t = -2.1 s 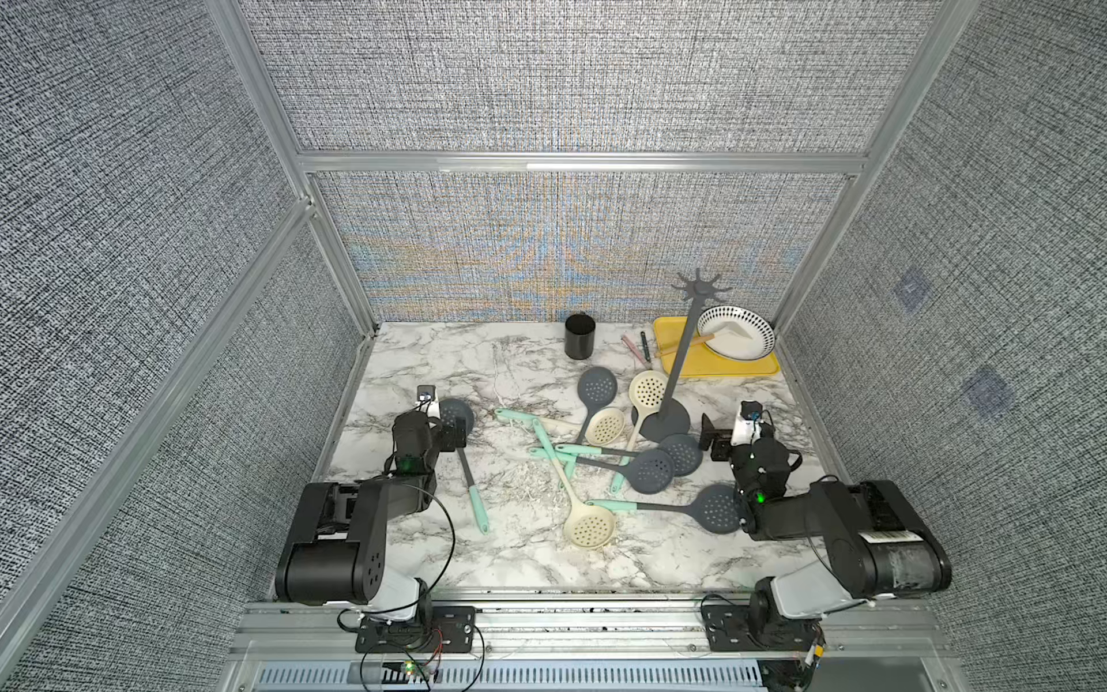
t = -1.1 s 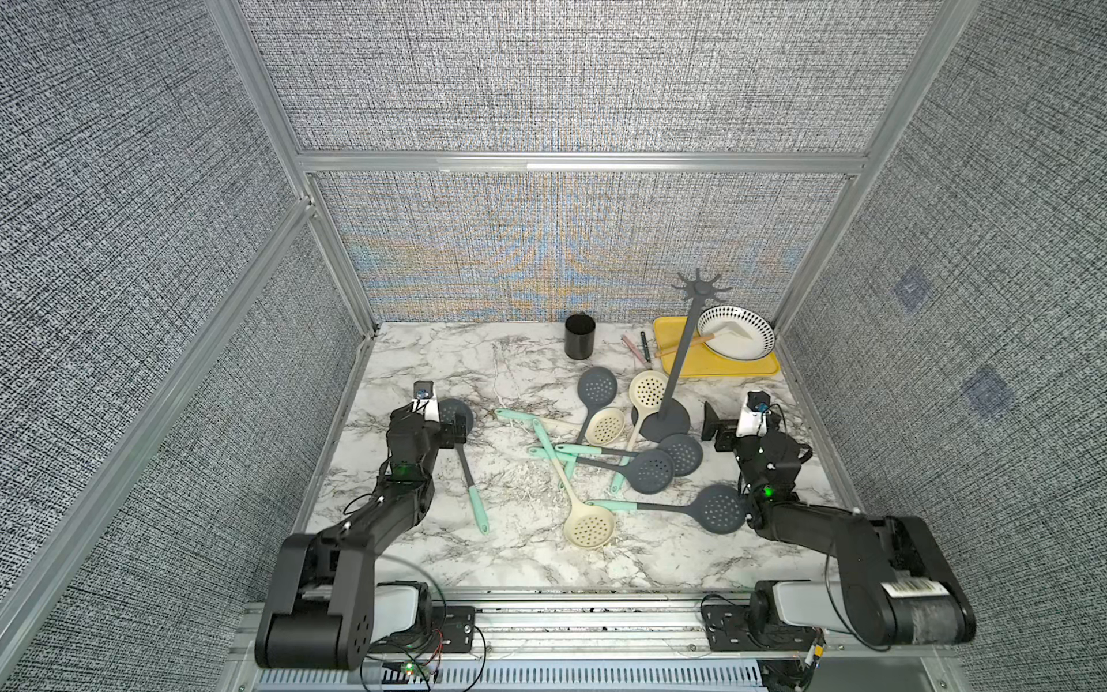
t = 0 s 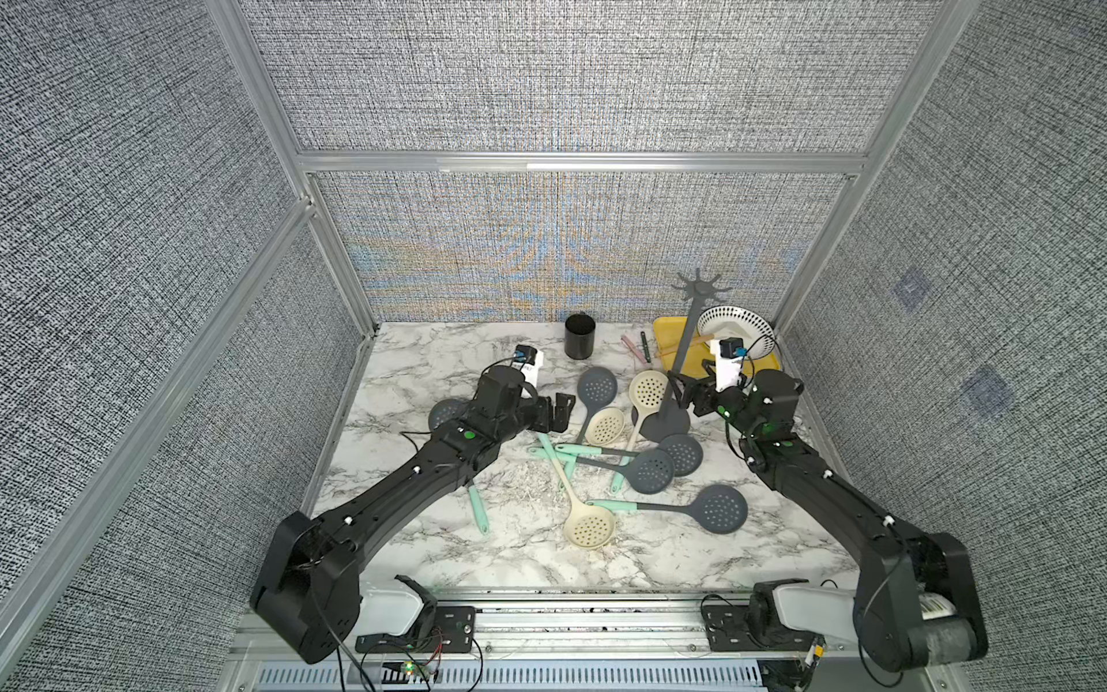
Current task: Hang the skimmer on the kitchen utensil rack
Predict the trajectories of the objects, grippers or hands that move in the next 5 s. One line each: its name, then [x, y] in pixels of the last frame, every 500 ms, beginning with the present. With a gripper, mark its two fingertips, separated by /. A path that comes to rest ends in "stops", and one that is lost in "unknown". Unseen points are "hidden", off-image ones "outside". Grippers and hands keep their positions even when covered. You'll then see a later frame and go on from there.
dark grey utensil rack: [680, 362] [680, 362] [671, 365] [635, 373] [593, 378] [609, 371] stops
grey skimmer with mint handle: [611, 465] [611, 465] [611, 467] [603, 473] [586, 479] [574, 478] [567, 477] [567, 477] [567, 477] [567, 477] [584, 459]
cream skimmer with mint handle: [571, 488] [571, 488] [571, 489] [567, 495] [559, 504] [554, 506] stops
grey skimmer with mint handle: [586, 417] [586, 417] [586, 417] [571, 420] [536, 428] [515, 430] stops
cream skimmer with mint handle: [637, 424] [637, 424] [632, 425] [611, 430] [579, 435] [578, 428] stops
cream skimmer with mint handle: [569, 426] [569, 426] [569, 427] [555, 432] [526, 438] [517, 440] stops
robot's left gripper: [534, 391]/[574, 399] [575, 396]/[610, 407] [596, 401]/[622, 409] [570, 406]/[597, 413] [509, 425]/[540, 427] [521, 437]/[553, 442] [546, 433]/[577, 440] [553, 446]/[581, 456] [544, 473]/[573, 475] [521, 466]/[552, 464] [494, 450]/[526, 443]
robot's right gripper: [669, 372]/[701, 362] [669, 358]/[688, 352] [671, 362]/[677, 360] [624, 376]/[631, 373] [563, 390]/[570, 385] [587, 377]/[594, 373] [603, 377]/[618, 370] [622, 400]/[658, 390] [622, 468]/[647, 469] [605, 472]/[618, 473] [633, 461]/[635, 461]

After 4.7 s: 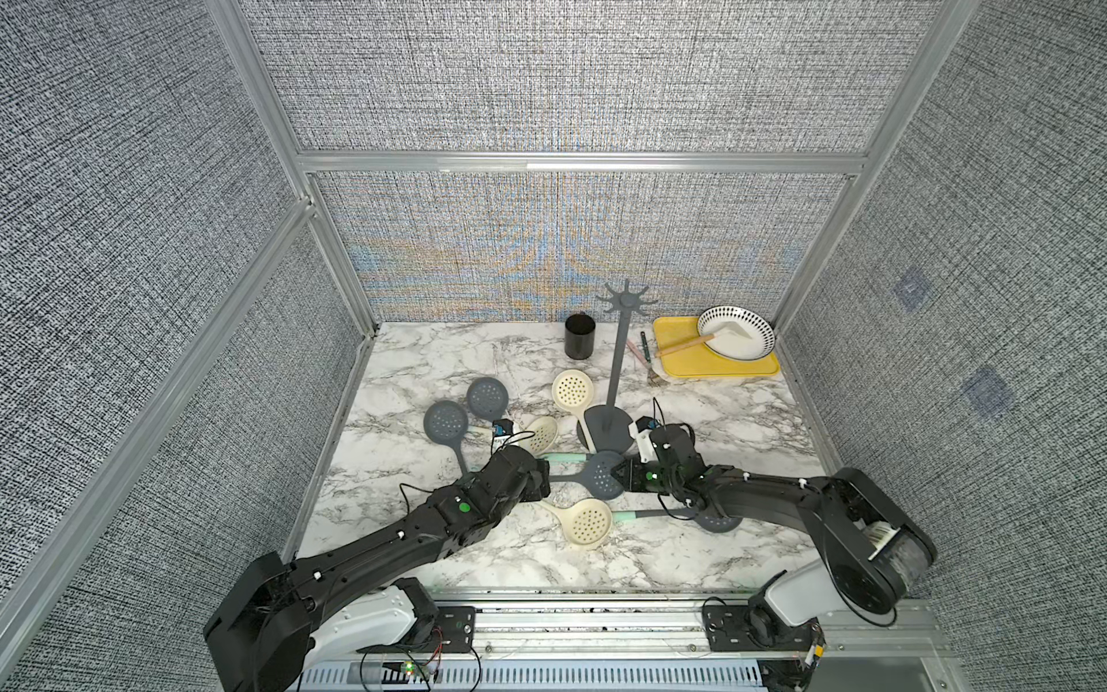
grey skimmer with mint handle: [567, 477] [595, 446] [593, 437] [591, 430] [587, 435] [580, 440] [582, 452] [587, 459] [599, 459] [641, 443] [686, 415]
robot's left gripper: [516, 467]/[547, 464] [487, 443]/[519, 437] [473, 429]/[506, 417] [506, 423]/[528, 415] [514, 409]/[522, 407] [517, 397]/[521, 396] [538, 392]/[542, 392] [542, 398]/[547, 397] [544, 397]/[549, 397] [522, 345]/[561, 358] [578, 344]/[612, 359]
robot's right gripper: [612, 471]/[617, 472] [646, 452]/[648, 452] [656, 440]/[659, 441] [647, 440]/[649, 440] [642, 444]/[643, 444] [638, 438]/[662, 433] [579, 452]/[600, 417] [548, 438]/[561, 416] [554, 431]/[556, 426] [639, 408]/[645, 405] [671, 369]/[678, 367]

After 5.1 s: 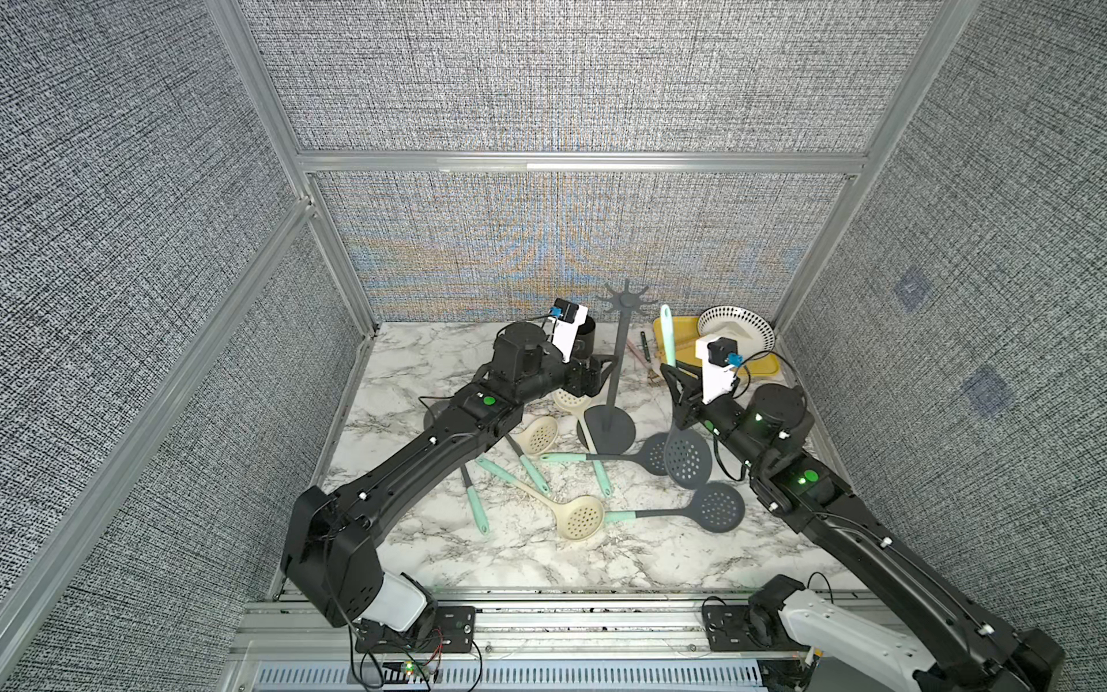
grey skimmer with mint handle: [680, 410] [676, 412] [673, 410] [671, 410] [674, 405] [670, 404] [654, 395] [635, 377] stops
robot's left gripper: [585, 344]/[617, 358] [600, 336]/[631, 349] [606, 338]/[636, 352] [608, 340]/[636, 354] [609, 335]/[638, 348] [611, 333]/[638, 345] [605, 334]/[638, 348] [554, 369]/[596, 384] [483, 447]/[525, 447] [437, 465]/[465, 442] [431, 460]/[447, 432]
robot's right gripper: [662, 365]/[668, 362] [655, 370]/[661, 367] [652, 368]/[658, 365] [652, 368]/[658, 365] [656, 361]/[663, 358] [651, 365]/[657, 362] [644, 365]/[650, 362] [643, 405]/[679, 387] [595, 493]/[616, 473] [522, 493]/[538, 475] [505, 482]/[519, 465]

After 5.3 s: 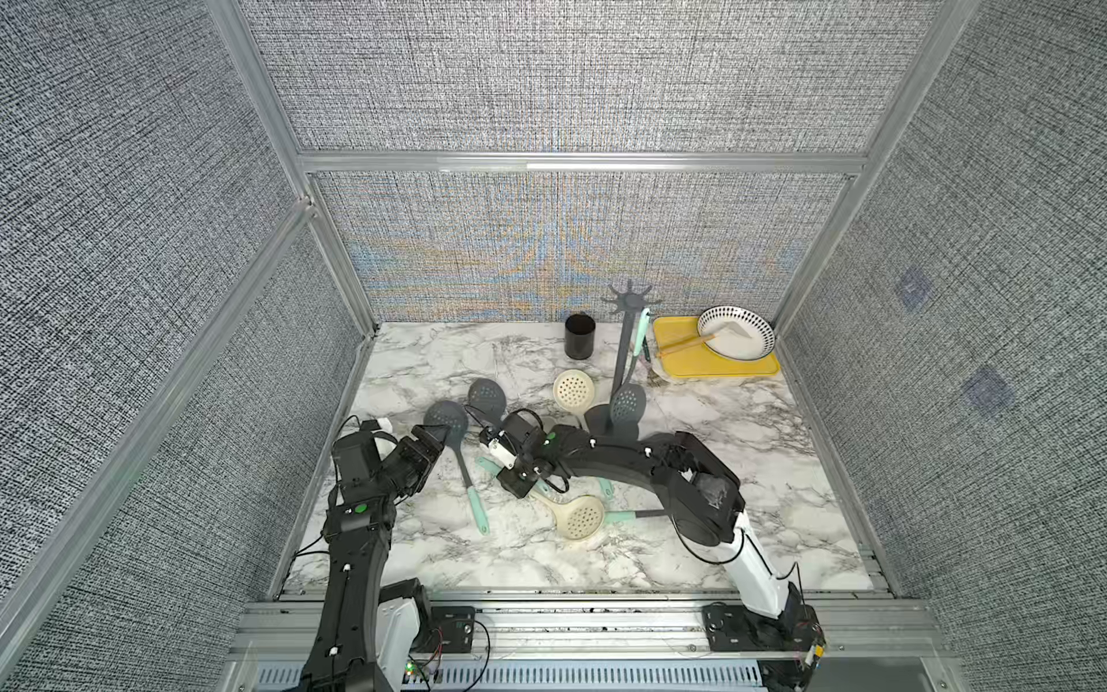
cream skimmer with mint handle: [545, 498] [545, 498] [556, 500] [565, 498] [566, 494] [566, 492] [567, 492] [568, 493] [605, 491] [674, 461] [709, 415]
robot's left gripper: [434, 456]/[449, 428] [435, 456]/[450, 428] [433, 456]/[448, 428] [473, 447]/[492, 427] [504, 440]/[517, 427] [518, 430]/[521, 428] [522, 425]/[525, 423] [524, 424]/[527, 422] [533, 403]/[560, 403] [563, 378]/[603, 393] [582, 357]/[625, 372]
robot's right gripper: [504, 485]/[517, 470] [504, 483]/[513, 471] [517, 487]/[520, 483] [534, 470]/[538, 465] [525, 461]/[530, 456] [526, 462]/[531, 457] [522, 464]/[531, 454] [525, 461]/[531, 455] [558, 460]/[562, 455] [669, 414]/[677, 412] [701, 372]/[708, 370]

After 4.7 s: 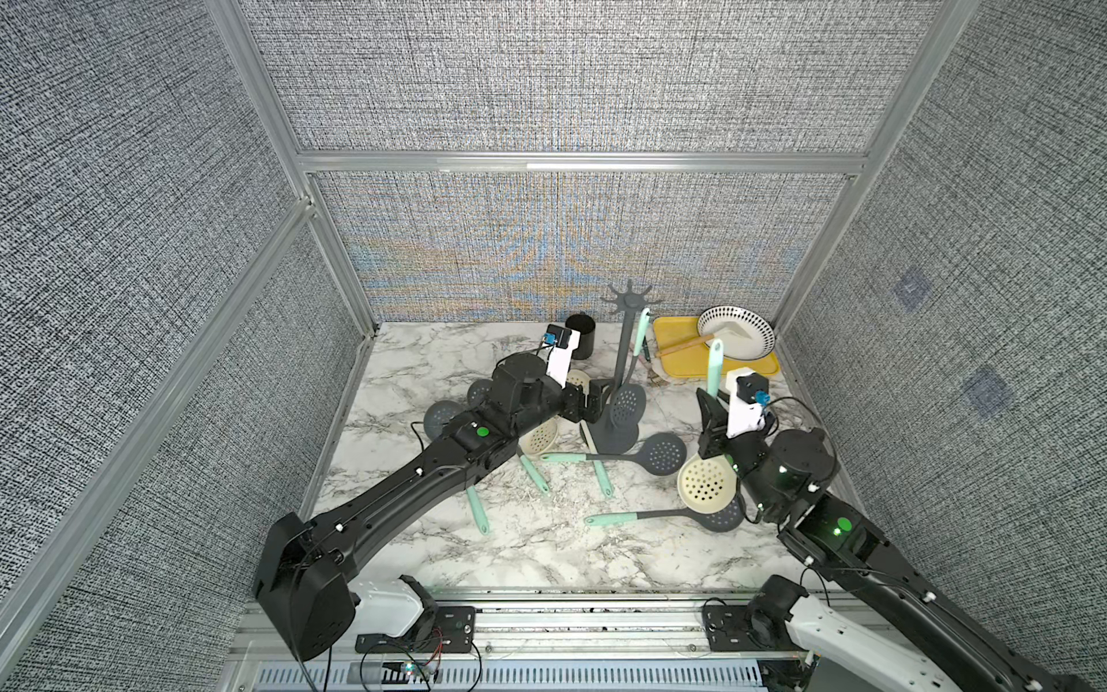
cream skimmer with mint handle: [709, 436] [708, 397] [705, 369] [698, 363] [691, 367] [685, 371] [680, 369] [676, 370] [686, 370] stops
robot's left gripper: [572, 366]/[614, 382] [583, 353]/[625, 367] [590, 332]/[628, 348] [598, 334]/[631, 349] [602, 336]/[633, 351] stops
robot's right gripper: [700, 389]/[708, 387] [695, 355]/[701, 352] [681, 341]/[684, 336] [673, 339]/[674, 333] [663, 342]/[664, 337] [660, 348]/[661, 343] [656, 346]/[656, 341] [653, 345]/[654, 340] [659, 348]/[660, 342] [672, 333]/[674, 328] [662, 338]/[663, 333]

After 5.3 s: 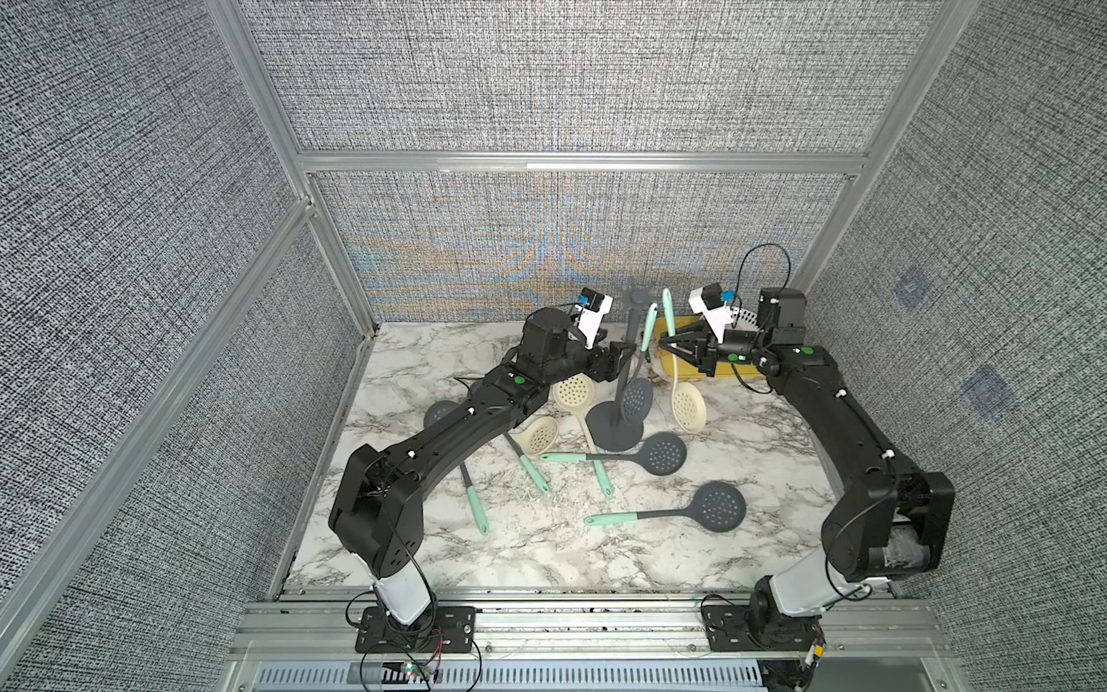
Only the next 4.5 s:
cream skimmer with mint handle: [681, 368] [667, 367] [653, 367] [650, 367] stops
robot's left gripper: [607, 332]/[635, 347] [608, 332]/[636, 347] [608, 332]/[636, 348] [605, 332]/[633, 347] [609, 331]/[633, 344] [610, 331]/[635, 344] [558, 355]/[596, 371] [494, 441]/[530, 442] [488, 442]/[515, 435] [484, 437]/[510, 431]
robot's right gripper: [659, 342]/[661, 337] [652, 346]/[653, 341] [653, 351]/[656, 337] [659, 347]/[665, 332] [664, 312]/[665, 311] [658, 313]/[660, 310] [673, 371]/[695, 358] [606, 475]/[624, 457] [556, 494]/[574, 479] [537, 445]/[570, 436]

